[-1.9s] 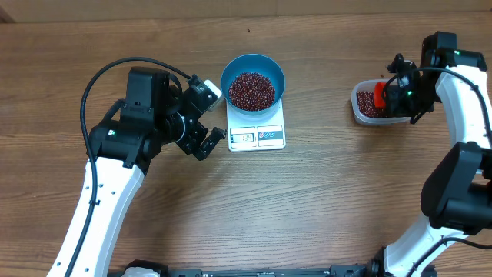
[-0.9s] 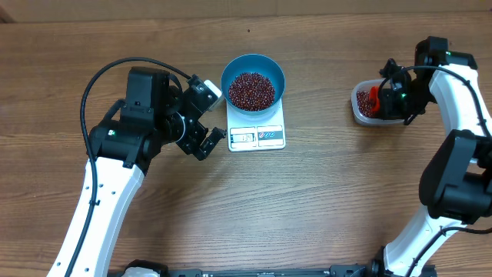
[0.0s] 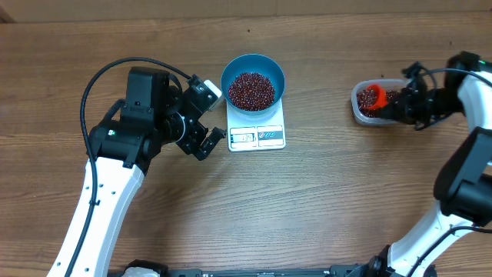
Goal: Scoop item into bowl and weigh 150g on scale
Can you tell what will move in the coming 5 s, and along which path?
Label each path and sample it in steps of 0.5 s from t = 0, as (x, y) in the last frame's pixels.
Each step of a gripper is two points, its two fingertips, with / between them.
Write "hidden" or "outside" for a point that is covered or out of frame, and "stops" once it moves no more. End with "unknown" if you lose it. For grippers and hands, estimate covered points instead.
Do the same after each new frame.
red scoop with blue handle: (382, 101) (400, 99) (383, 94) (358, 86) (300, 73) (267, 71) hidden hidden (261, 66) (285, 52) (310, 36)
robot's right gripper: (381, 114)/(381, 114) (401, 113)/(401, 113) (390, 111)/(390, 111) (358, 103)/(358, 103) (304, 85)/(304, 85) (270, 94)/(270, 94) (269, 85)/(269, 85) (272, 83)/(272, 83) (270, 85)/(270, 85) (314, 59)/(314, 59) (307, 54)/(307, 54)

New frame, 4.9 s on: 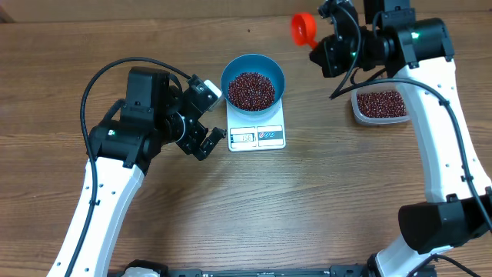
red scoop with blue handle: (310, 37) (309, 34) (308, 32) (291, 38) (264, 58) (266, 72) (265, 74) (264, 76) (264, 76) (261, 78) (254, 83)
robot's right gripper: (312, 56)/(312, 56) (307, 43)/(307, 43) (325, 23)/(325, 23) (293, 57)/(293, 57) (271, 74)/(271, 74) (274, 85)/(274, 85) (272, 93)/(272, 93) (276, 88)/(276, 88) (274, 90)/(274, 90) (272, 93)/(272, 93) (264, 103)/(264, 103)

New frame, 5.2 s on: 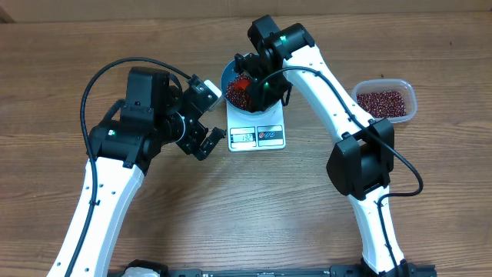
red scoop with blue handle: (248, 87) (257, 92) (270, 71) (284, 50) (316, 27) (318, 22) (290, 42) (277, 48) (274, 45) (274, 47) (289, 42)
robot's right gripper: (258, 106)/(258, 106) (266, 103)/(266, 103) (277, 82)/(277, 82) (292, 64)/(292, 64) (326, 44)/(326, 44) (320, 44)/(320, 44) (286, 65)/(286, 65) (282, 64)/(282, 64) (283, 61)/(283, 61) (283, 64)/(283, 64) (294, 59)/(294, 59)

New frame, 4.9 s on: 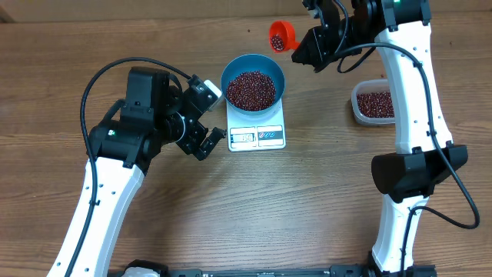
red scoop with blue handle: (290, 42) (284, 42) (333, 33) (383, 24) (421, 25) (417, 59) hidden hidden hidden hidden (381, 99)
robot's right gripper: (295, 59)/(295, 59) (291, 58)/(291, 58) (322, 45)/(322, 45) (402, 31)/(402, 31) (419, 40)/(419, 40) (407, 86)/(407, 86) (396, 106)/(396, 106) (396, 107)/(396, 107) (394, 104)/(394, 104) (377, 99)/(377, 99) (366, 96)/(371, 103)

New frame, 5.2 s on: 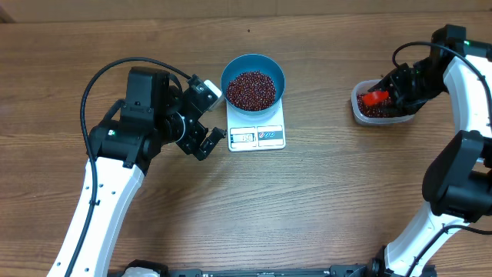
red scoop with blue handle: (381, 99) (381, 103) (381, 107) stops
robot's right gripper: (370, 93)/(381, 109) (370, 107)/(388, 128) (375, 115)/(405, 140) (379, 105)/(409, 129) (399, 70)/(433, 96) (411, 70)/(447, 99) (438, 52)/(470, 88) (447, 71)/(481, 108) (431, 106)/(476, 131) (445, 136)/outside (397, 123)/(449, 125)

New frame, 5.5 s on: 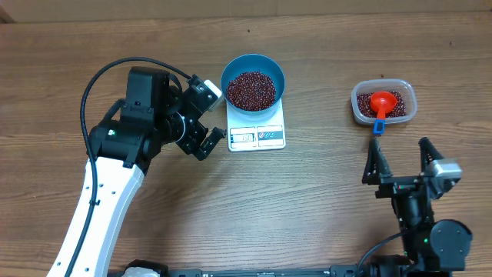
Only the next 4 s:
robot's left gripper: (194, 104)/(223, 133) (194, 104)/(223, 133) (194, 104)/(223, 133) (194, 104)/(223, 133) (194, 104)/(223, 133) (194, 104)/(223, 133) (176, 108)/(213, 135) (146, 128)/(192, 146) (122, 146)/(170, 153)
robot's right gripper: (374, 141)/(420, 138) (365, 147)/(409, 144) (358, 153)/(399, 153) stops

